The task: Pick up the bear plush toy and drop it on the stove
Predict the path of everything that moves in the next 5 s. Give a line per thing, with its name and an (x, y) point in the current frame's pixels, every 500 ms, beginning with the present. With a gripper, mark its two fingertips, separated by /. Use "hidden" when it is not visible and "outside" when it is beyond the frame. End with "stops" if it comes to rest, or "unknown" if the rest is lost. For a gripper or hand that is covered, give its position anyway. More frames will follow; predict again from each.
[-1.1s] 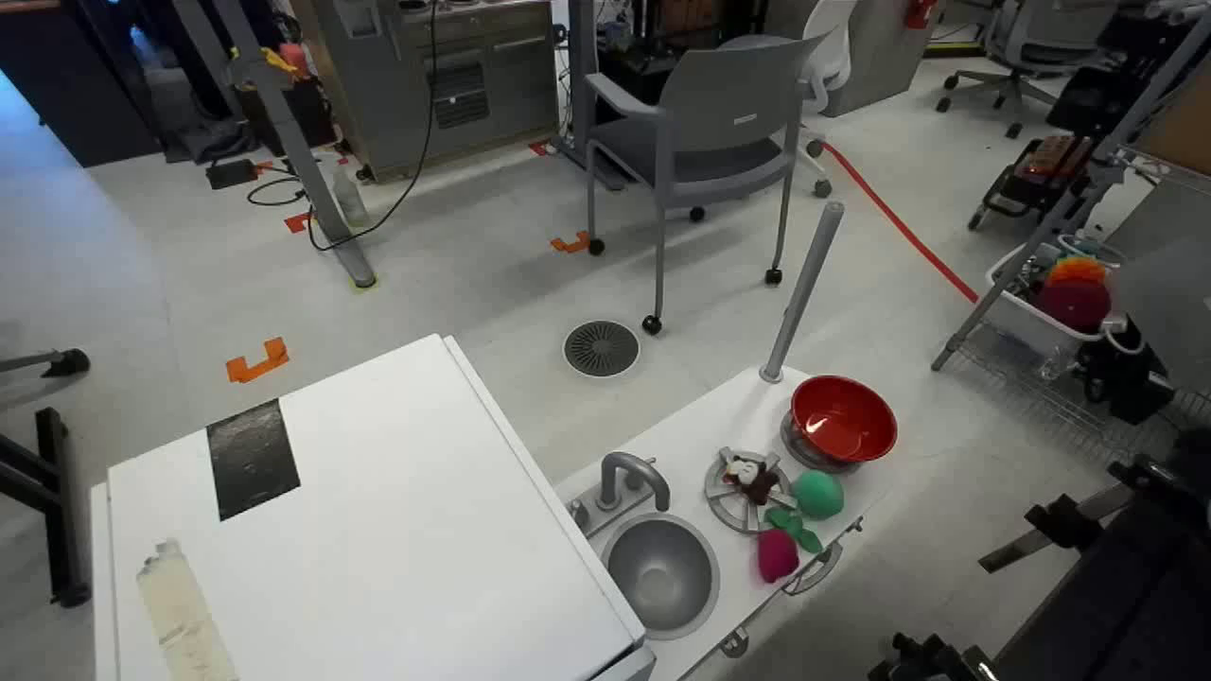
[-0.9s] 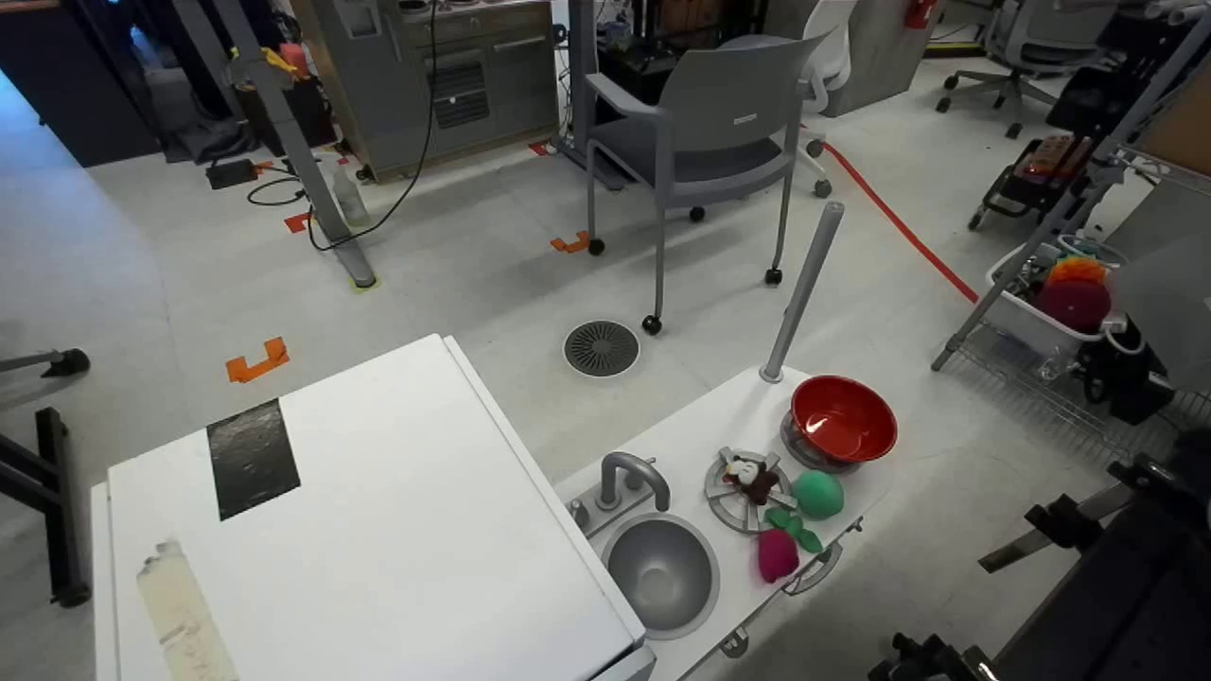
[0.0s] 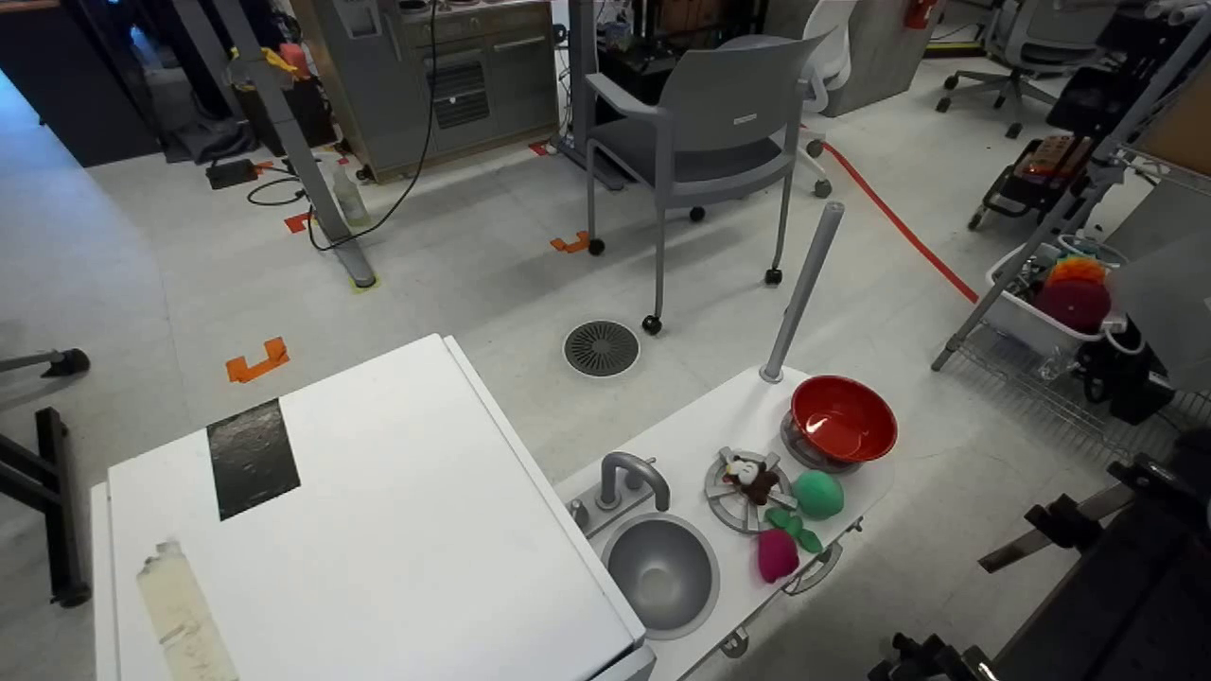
brown and white bear plush toy: (749, 477) (749, 477) (749, 477) (749, 477) (749, 477) (749, 477) (749, 477) hidden hidden (715, 448) (693, 479)
gripper: outside outside/(1154, 255) (985, 328)/(899, 364) (889, 398)/(816, 421) (815, 434)/(752, 449) (795, 463)/(738, 479) (775, 471)/(743, 481) (757, 465)/(755, 466) (728, 446)/(726, 447) (708, 445)/(706, 445) (693, 478)/(691, 478)

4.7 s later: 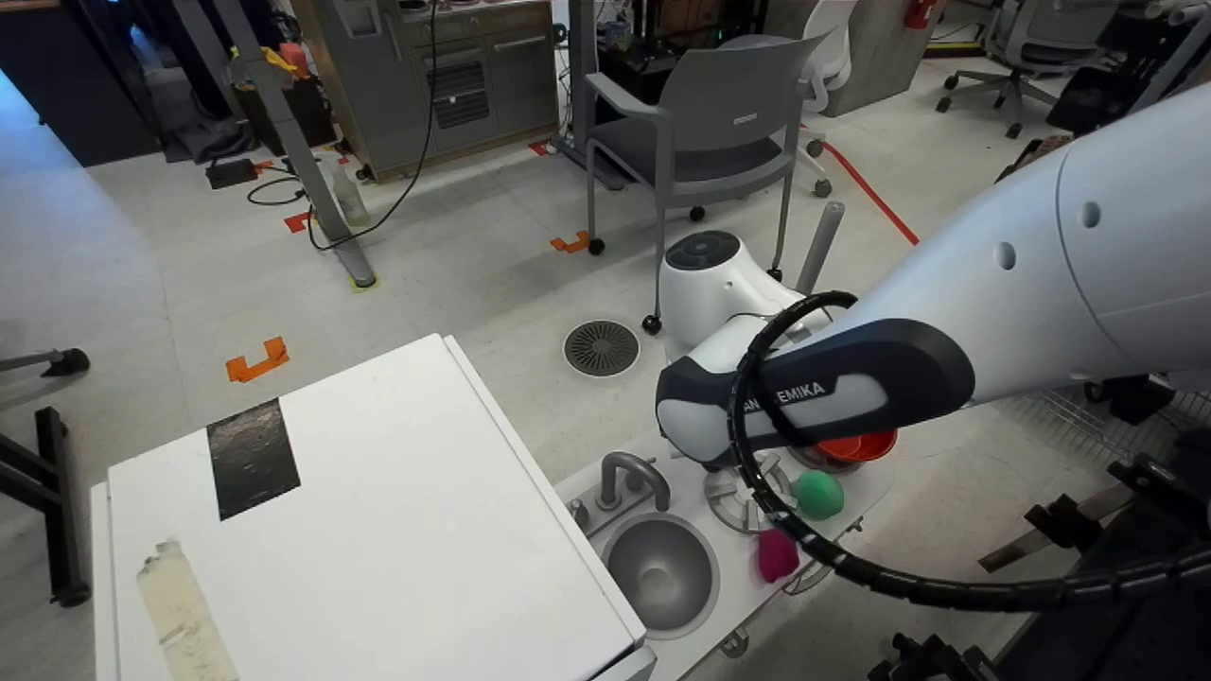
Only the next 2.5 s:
brown and white bear plush toy: (715, 448) (681, 494) (698, 501) (712, 507) (707, 521) (706, 524)
gripper: (709, 449)/(708, 450) (681, 495)/(679, 495) (700, 506)/(699, 506) (729, 500)/(716, 501) (755, 497)/(706, 500) (754, 509)/(691, 518)

